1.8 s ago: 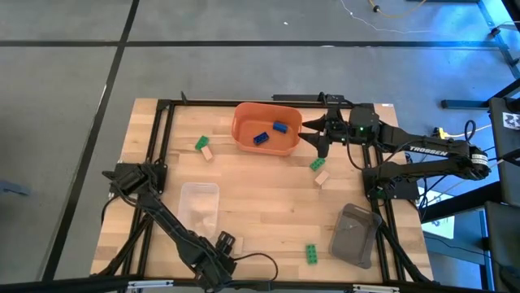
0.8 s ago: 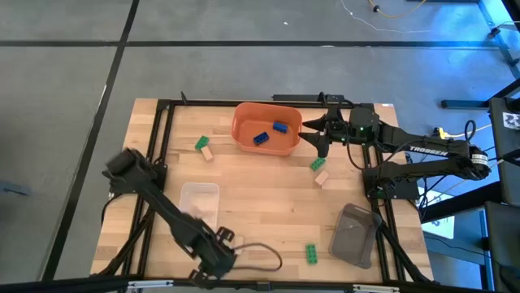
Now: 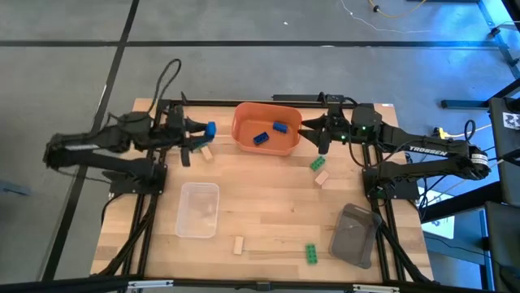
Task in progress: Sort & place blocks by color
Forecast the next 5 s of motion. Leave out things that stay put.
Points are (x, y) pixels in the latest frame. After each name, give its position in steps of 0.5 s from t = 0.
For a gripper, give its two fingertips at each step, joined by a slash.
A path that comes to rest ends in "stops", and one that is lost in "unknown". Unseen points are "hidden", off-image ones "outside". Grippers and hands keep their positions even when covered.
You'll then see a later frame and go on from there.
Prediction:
blue toy brick: (210, 131) (227, 132) (237, 130) (263, 142) (268, 142) (276, 142) (290, 143) (309, 134) (301, 132) (276, 132) (270, 132)
robot's left gripper: (214, 129)/(215, 136) (231, 128)/(231, 133) (237, 125)/(237, 130) (271, 139)/(272, 145) (276, 139)/(277, 144) (276, 139)/(276, 145) (253, 131)/(253, 139) (217, 118)/(219, 127) (213, 115)/(216, 123) stops
robot's right gripper: (298, 131)/(301, 123) (297, 131)/(300, 120) (291, 136)/(293, 127) (267, 159)/(267, 148) (266, 153)/(266, 142) (266, 152)/(266, 146) (287, 152)/(287, 146) (302, 142)/(302, 137) (294, 139)/(295, 134) (273, 139)/(277, 134) (271, 139)/(276, 134)

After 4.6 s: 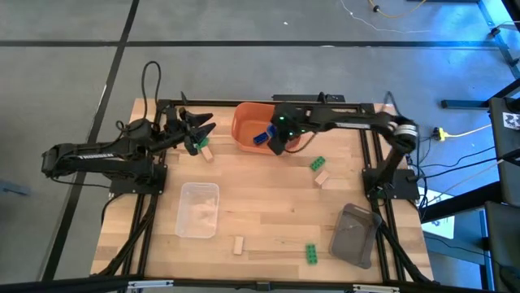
blue toy brick: (271, 132) (270, 132) (273, 136) (277, 140) (279, 143) stops
robot's right gripper: (273, 140)/(276, 136) (270, 140)/(277, 133) (268, 135)/(277, 125) (276, 138)/(282, 125) (300, 137)/(303, 126) (312, 132)/(313, 122) (312, 147)/(320, 147) (319, 160)/(333, 163) (311, 160)/(325, 164) (315, 163)/(325, 165) (324, 161)/(328, 161)

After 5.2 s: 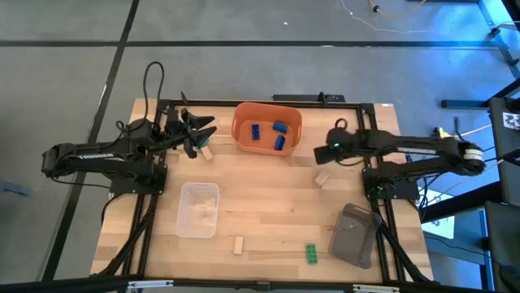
green toy brick: hidden (316, 128) (305, 132) (278, 140) (273, 141) (269, 142) (265, 142) (250, 136) (228, 126) (218, 140) (210, 177)
robot's left gripper: (215, 118)/(217, 127) (215, 118)/(217, 127) (227, 129)/(228, 136) (264, 147)/(266, 155) (273, 144)/(274, 153) (274, 143)/(274, 151) (274, 148)/(274, 151) (261, 139)/(261, 143) (233, 124)/(234, 128) (231, 136)/(231, 140) (204, 182)/(203, 187)
robot's right gripper: (321, 154)/(325, 154) (313, 128)/(314, 126) (300, 135)/(301, 133) (275, 141)/(275, 139) (270, 141)/(270, 138) (261, 145)/(260, 142) (261, 148)/(260, 144) (273, 141)/(273, 131) (300, 130)/(301, 120) stops

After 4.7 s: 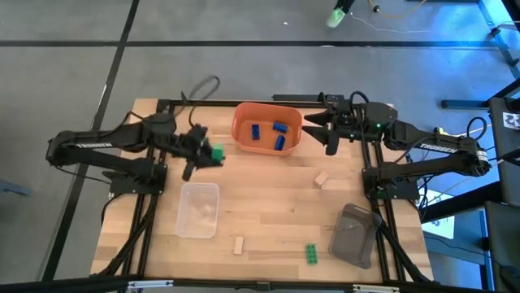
green toy brick: (217, 153) (205, 194) hidden hidden hidden (210, 223) stops
robot's left gripper: (225, 160)/(224, 164) (197, 195)/(195, 199) (203, 203)/(200, 207) (205, 210)/(200, 217) (198, 199)/(192, 211) (210, 135)/(212, 148) (220, 113)/(221, 124) (221, 113)/(222, 123) (215, 107)/(222, 112) (206, 127)/(214, 131) (200, 140)/(209, 143)

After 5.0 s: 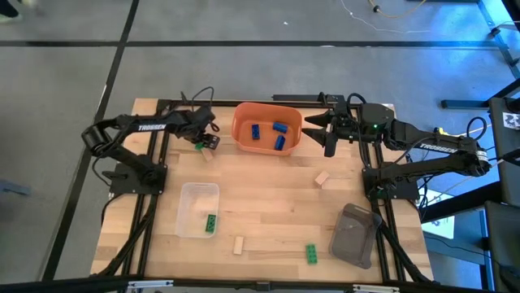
green toy brick: (201, 142) (201, 143) (208, 112) (207, 112) (224, 127) (215, 165) (206, 203) hidden hidden (197, 221) (197, 221)
robot's left gripper: (200, 140)/(209, 143) (199, 143)/(206, 146) (209, 114)/(214, 117) (211, 108)/(213, 114) (228, 122)/(229, 129) (229, 135)/(229, 141) (209, 201)/(209, 207) (198, 211)/(198, 218) (198, 205)/(198, 219) (200, 205)/(199, 218) (223, 172)/(223, 186)

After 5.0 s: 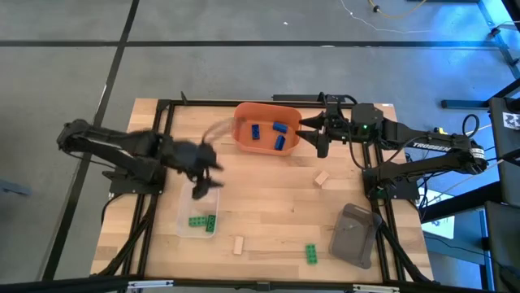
green toy brick: (311, 254) (311, 254) (311, 254) (311, 254) (311, 254) (311, 254) (310, 254) hidden hidden (284, 209) (284, 208)
robot's left gripper: (223, 172)/(223, 186) (247, 134)/(248, 146) (246, 132)/(247, 146) (246, 133)/(247, 147) (245, 130)/(248, 144) stops
robot's right gripper: (296, 132)/(299, 122) (296, 137)/(297, 126) (296, 134)/(296, 125) (290, 191)/(288, 187) (306, 254)/(305, 243) (315, 261)/(315, 261) (307, 252)/(307, 252) (292, 230)/(292, 230) (278, 205)/(278, 205) (289, 216)/(291, 212) (284, 213)/(292, 202)

